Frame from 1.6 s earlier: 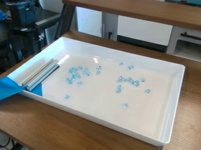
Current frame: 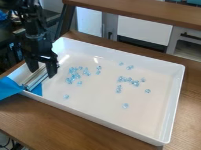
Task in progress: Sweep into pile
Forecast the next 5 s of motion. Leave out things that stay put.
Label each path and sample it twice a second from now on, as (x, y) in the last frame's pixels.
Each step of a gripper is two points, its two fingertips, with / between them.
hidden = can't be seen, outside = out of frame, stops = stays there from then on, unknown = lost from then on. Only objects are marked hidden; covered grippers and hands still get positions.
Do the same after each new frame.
silver aluminum bar: (41, 75) (48, 76) (55, 76) (65, 79) (74, 80) (87, 81) (113, 85) (138, 87) (151, 84) (136, 62) (99, 44)
light blue beads: (103, 79) (103, 79) (103, 79) (105, 79) (108, 80) (113, 81) (128, 85) (143, 87) (151, 86) stops
black robot gripper: (34, 72)/(51, 78) (41, 72)/(55, 77) (49, 72)/(58, 76) (59, 75)/(69, 79) (69, 77)/(79, 80) (82, 79)/(92, 81) (107, 84)/(119, 86) (132, 88)/(144, 88) (145, 85)/(157, 84) (130, 64)/(143, 61) (93, 44)/(106, 42)

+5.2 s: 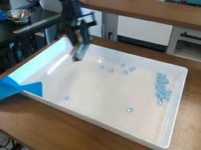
silver aluminum bar: (82, 46) (61, 59) (59, 77) (64, 83) (77, 87) (99, 92) (126, 96) (143, 93) (148, 89) (133, 77) (103, 61)
light blue beads: (152, 86) (152, 86) (152, 86) (152, 86) (153, 86) (153, 86) (154, 86) (155, 86) (157, 86) stops
black robot gripper: (75, 46)/(87, 44) (54, 60)/(67, 59) (54, 77)/(66, 76) (58, 84)/(70, 84) (71, 88)/(83, 87) (93, 92)/(105, 92) (120, 96)/(133, 95) (136, 93)/(149, 91) (142, 89)/(154, 86) (126, 77)/(138, 75) (97, 60)/(109, 59)

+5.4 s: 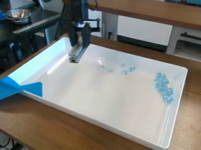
silver aluminum bar: (79, 48) (80, 60) (89, 69) (105, 73) (126, 77) (147, 82) (143, 72) (107, 57) (69, 60) (59, 71) (53, 78)
light blue beads: (157, 85) (157, 85) (157, 85) (159, 86) (161, 86) (163, 87) stops
black robot gripper: (73, 46)/(85, 47) (74, 59)/(85, 60) (83, 67)/(93, 69) (100, 72)/(111, 74) (121, 77)/(132, 79) (142, 82)/(154, 84) (137, 71)/(149, 73) (102, 55)/(114, 56) (60, 56)/(74, 55) (40, 62)/(58, 61) (27, 66)/(48, 64)

